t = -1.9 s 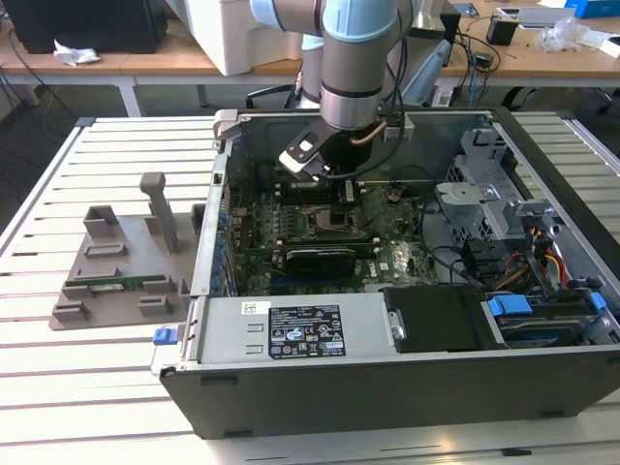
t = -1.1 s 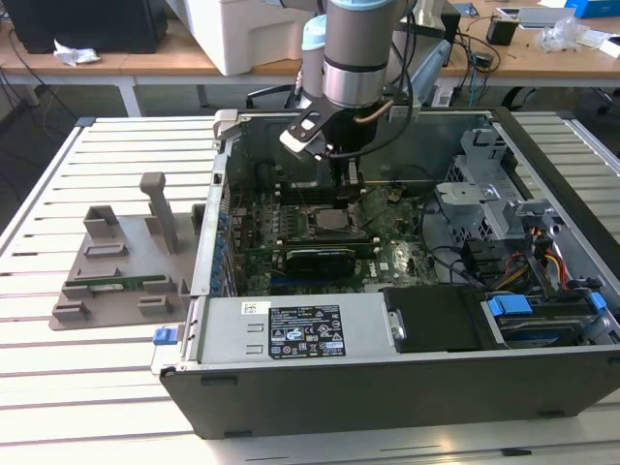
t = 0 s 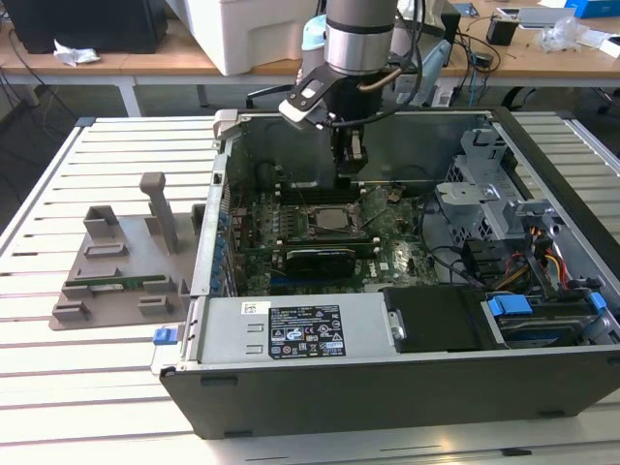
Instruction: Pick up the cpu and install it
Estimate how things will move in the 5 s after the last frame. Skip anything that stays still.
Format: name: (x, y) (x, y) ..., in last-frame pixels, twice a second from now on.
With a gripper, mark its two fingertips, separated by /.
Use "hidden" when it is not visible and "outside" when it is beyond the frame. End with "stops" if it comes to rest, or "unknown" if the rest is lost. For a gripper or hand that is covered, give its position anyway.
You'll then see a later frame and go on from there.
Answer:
gripper: (341, 189)/(341, 188) (342, 174)/(342, 174) (343, 163)/(343, 163) (344, 156)/(344, 155) (344, 156)/(344, 155) (344, 156)/(344, 155) (345, 156)/(345, 155) (363, 155)/(363, 155) (383, 158)/(383, 157) (395, 169)/(395, 169) (403, 178)/(403, 177)

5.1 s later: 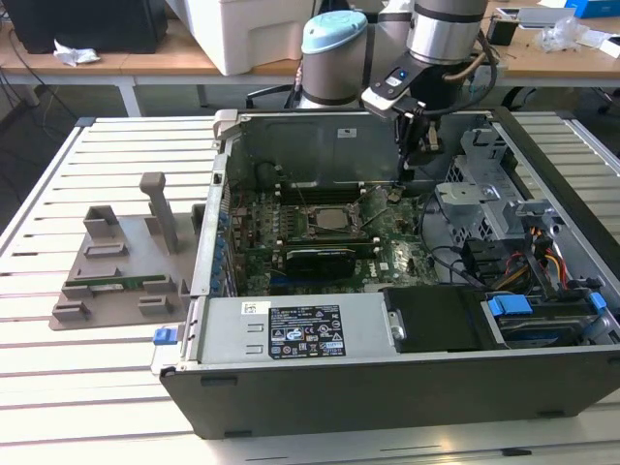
metal CPU socket retention bracket: (373, 206) (373, 206) (373, 206) (373, 206) (372, 206) (370, 206) (367, 204) (364, 203) (362, 203) stops
gripper: (403, 179)/(403, 179) (402, 185)/(402, 185) (400, 190)/(400, 189) (399, 196)/(398, 196) (392, 199)/(392, 199) (387, 199)/(387, 199) (381, 199)/(381, 199) (378, 200)/(378, 199) (376, 200)/(375, 199) (373, 200)/(373, 199) (370, 200)/(370, 200)

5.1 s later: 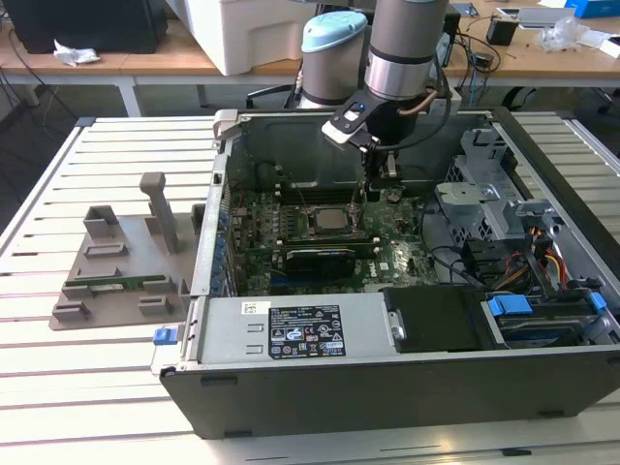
metal CPU socket retention bracket: (357, 203) (355, 203) (346, 209) (333, 219) stops
gripper: (370, 200)/(370, 200) (367, 200)/(367, 200) (363, 200)/(363, 200) (353, 204)/(353, 204) (338, 210)/(338, 210) (324, 217)/(324, 217) (320, 219)/(320, 219) (320, 219)/(320, 219) (326, 215)/(325, 215) (336, 215)/(336, 215) (337, 205)/(337, 205)

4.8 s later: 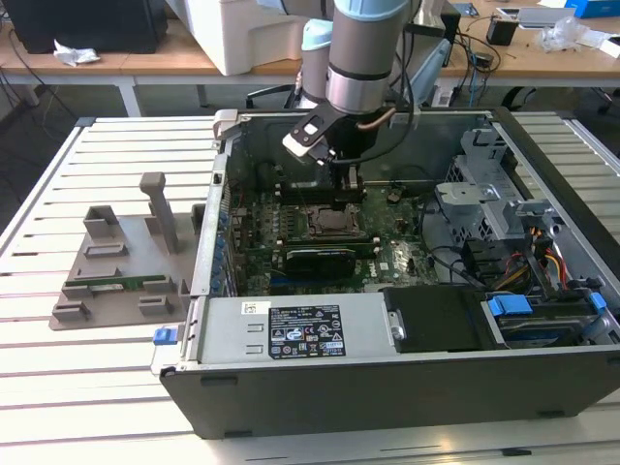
gripper: (337, 211)/(337, 211) (338, 194)/(338, 194) (339, 186)/(339, 186) stops

